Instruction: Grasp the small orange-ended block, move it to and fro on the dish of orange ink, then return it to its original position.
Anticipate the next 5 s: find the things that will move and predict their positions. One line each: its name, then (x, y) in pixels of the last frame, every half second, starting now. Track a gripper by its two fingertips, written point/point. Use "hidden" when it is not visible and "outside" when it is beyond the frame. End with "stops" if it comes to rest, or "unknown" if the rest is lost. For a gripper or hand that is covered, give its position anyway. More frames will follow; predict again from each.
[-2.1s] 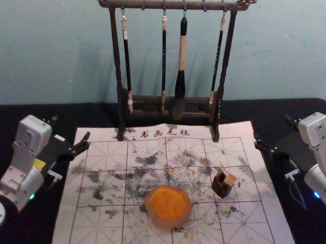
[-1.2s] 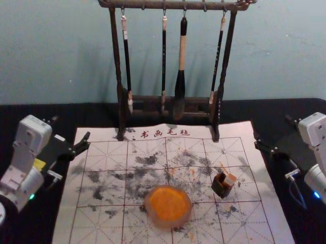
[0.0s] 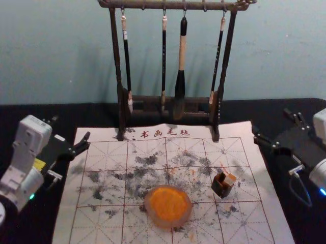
robot's right gripper: (255, 127)/(285, 110) (240, 149)/(266, 127) (225, 181)/(246, 156) (222, 189)/(242, 166) (221, 188)/(241, 166) (219, 188)/(239, 166) (219, 187)/(238, 166) (220, 185)/(236, 168) (225, 180)/(232, 172) (229, 178)/(231, 176) (229, 178)/(231, 176)

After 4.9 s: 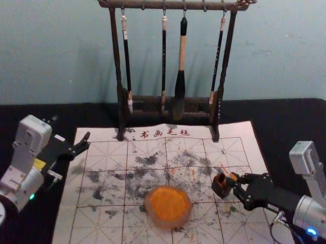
small orange-ended block: (227, 182) (228, 170) (229, 159) (220, 156) (192, 178) (179, 197) (173, 204) (170, 202) (169, 202) (171, 203) (173, 204)
robot's right gripper: (229, 178)/(231, 175) (229, 175)/(231, 173) (235, 158)/(237, 156) (223, 149)/(225, 146) (192, 174)/(193, 171) (177, 193)/(178, 189) (172, 202)/(172, 198) (168, 201)/(168, 197) (164, 195)/(165, 191) (172, 188)/(173, 184) (177, 196)/(178, 193)

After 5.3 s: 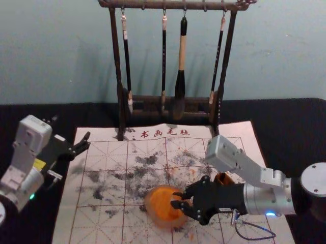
small orange-ended block: (175, 205) (169, 201) (174, 192) (172, 197) (171, 203) (173, 204) (177, 203) (180, 201) (177, 197) (174, 194) (188, 183)
robot's right gripper: (173, 201)/(174, 197) (167, 196)/(168, 192) (172, 187)/(173, 183) (178, 194)/(179, 190) (170, 204)/(171, 200) (167, 193)/(168, 189) (176, 189)/(177, 186) (178, 200)/(179, 196) (171, 201)/(172, 197) (173, 190)/(174, 186) (184, 181)/(185, 178)

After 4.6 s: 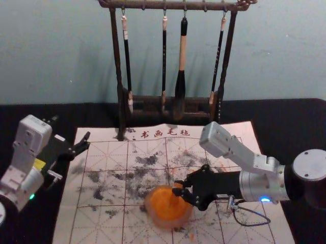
small orange-ended block: (176, 193) (191, 180) (220, 160) (226, 166) (230, 172) (228, 175) (226, 179) (225, 181) (225, 180) (226, 181) (227, 182)
robot's right gripper: (175, 189)/(176, 186) (190, 176)/(191, 173) (219, 155)/(221, 151) (229, 161)/(231, 158) (231, 166)/(233, 163) (228, 172)/(230, 169) (226, 175)/(228, 173) (225, 176)/(227, 173) (224, 177)/(227, 172) (218, 182)/(229, 166) (216, 186)/(233, 162)

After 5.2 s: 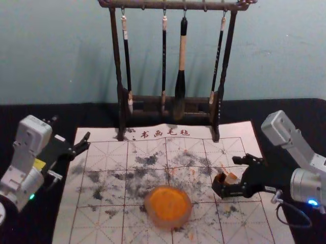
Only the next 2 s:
robot's right gripper: (216, 183)/(233, 159) (237, 134)/(265, 116) (250, 150)/(280, 134) stops

